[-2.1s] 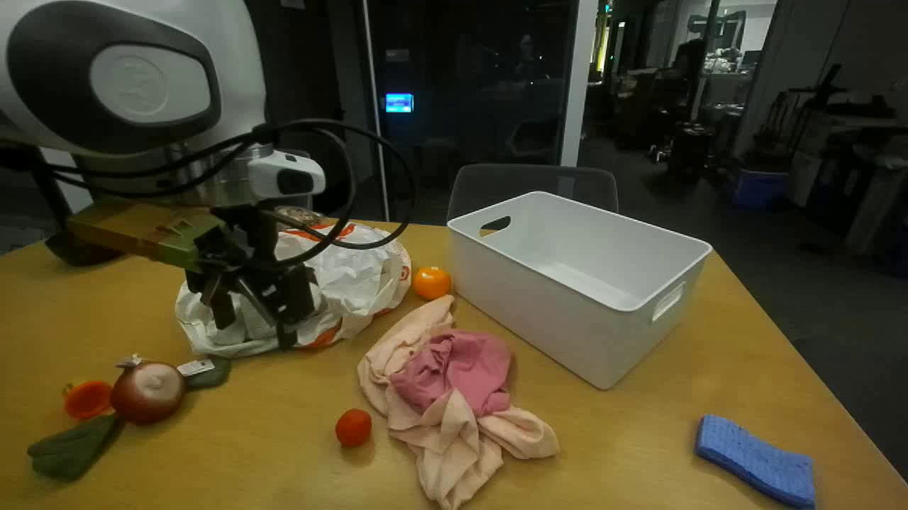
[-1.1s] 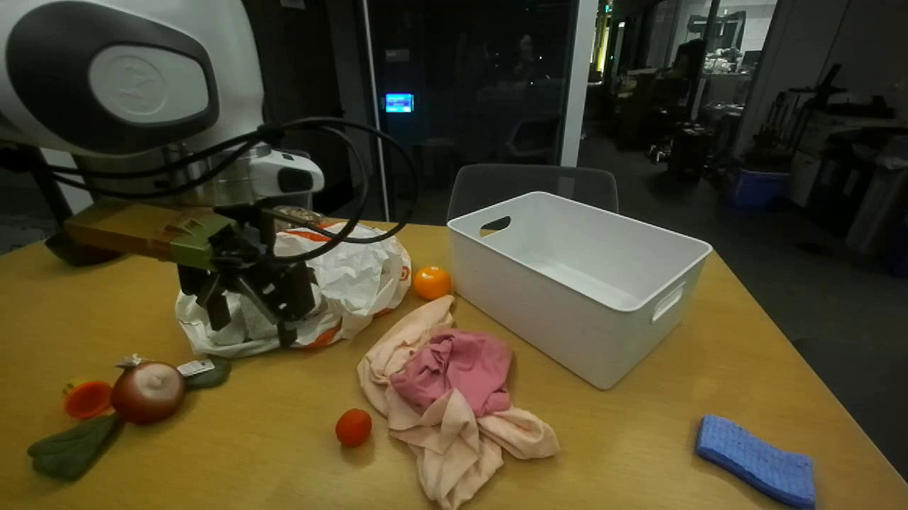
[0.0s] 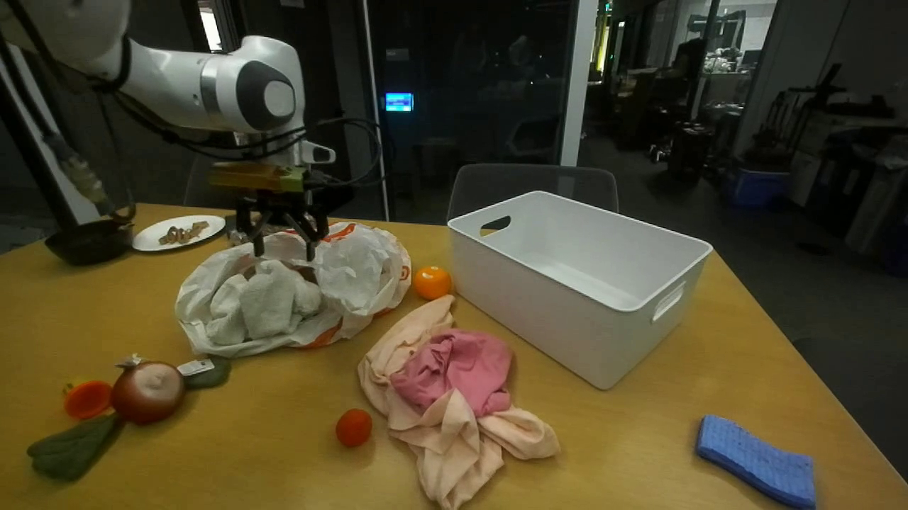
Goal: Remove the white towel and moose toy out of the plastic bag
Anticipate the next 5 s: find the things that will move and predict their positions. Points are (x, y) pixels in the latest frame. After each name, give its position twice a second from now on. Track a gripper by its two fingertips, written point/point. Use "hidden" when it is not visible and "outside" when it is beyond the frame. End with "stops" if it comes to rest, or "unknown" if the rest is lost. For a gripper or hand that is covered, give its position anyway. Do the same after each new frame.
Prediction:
white towel: (265, 302) (265, 302) (265, 303) (259, 297) (239, 277) (211, 247) (200, 221) (320, 245) (440, 269) (442, 304) (434, 356)
gripper: (311, 262)/(263, 258) (296, 275)/(249, 264) (310, 293)/(264, 282) (304, 309)/(280, 303) (271, 278)/(265, 275) (203, 208)/(197, 205) (197, 168)/(193, 169) (318, 159)/(315, 165) (443, 215)/(439, 218) (458, 254)/(444, 259) (407, 183)/(374, 196)

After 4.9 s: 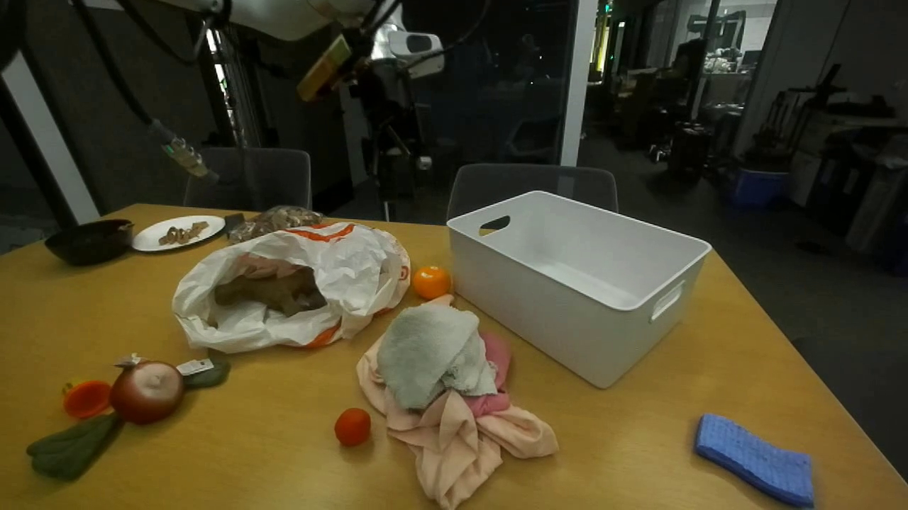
brown moose toy: (274, 293) (274, 293) (274, 293) (274, 293) (274, 293) (280, 292) (288, 290) (308, 290) (322, 290) (329, 290) (334, 289)
white plastic bag: (294, 288) (294, 288) (294, 288) (294, 288) (294, 288) (301, 286) (308, 284) (324, 282) (340, 280) (348, 277) (353, 275)
orange fruit: (431, 283) (431, 283) (431, 283) (431, 283) (431, 283) (433, 283) (434, 282) (437, 278) (445, 269) (448, 266) hidden
gripper: (425, 190)/(394, 203) (307, 197)/(270, 199) (304, 223)/(264, 217) (304, 258)/(267, 246) (300, 295)/(264, 282) (314, 306)/(276, 293) (322, 305)/(294, 297) (328, 300)/(316, 296) (362, 302)/(328, 293) (366, 308)/(337, 301) (363, 307)/(356, 305)

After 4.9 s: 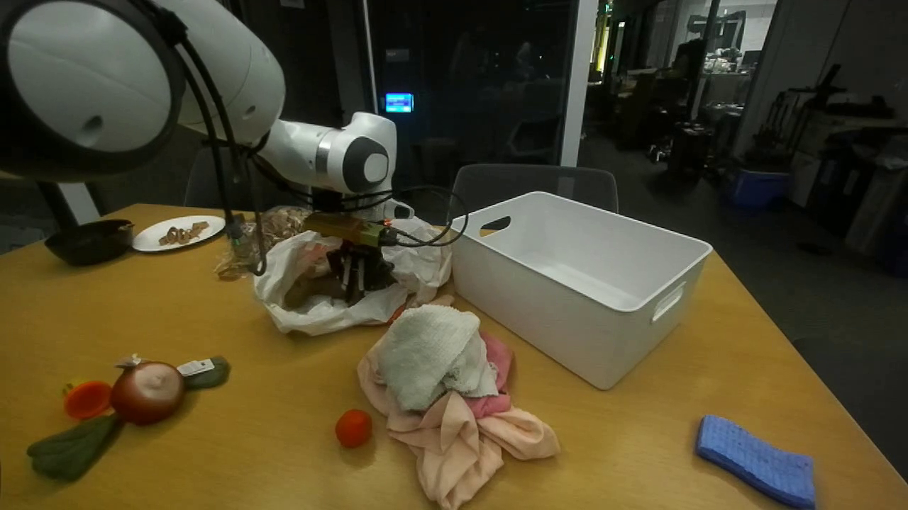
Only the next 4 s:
brown moose toy: (333, 289) (336, 288) (325, 264) (301, 249) (327, 267) (245, 268) (245, 360) (253, 396) (262, 422)
white plastic bag: (352, 275) (354, 275) (346, 270) (317, 284) (313, 298) stops
gripper: (364, 308)/(351, 304) (363, 303)/(358, 301) (318, 261)/(314, 258) (273, 231)/(271, 229) (304, 246)/(304, 246) (204, 228)/(205, 228) (202, 321)/(205, 319) (224, 386)/(231, 378) (183, 344)/(212, 323)

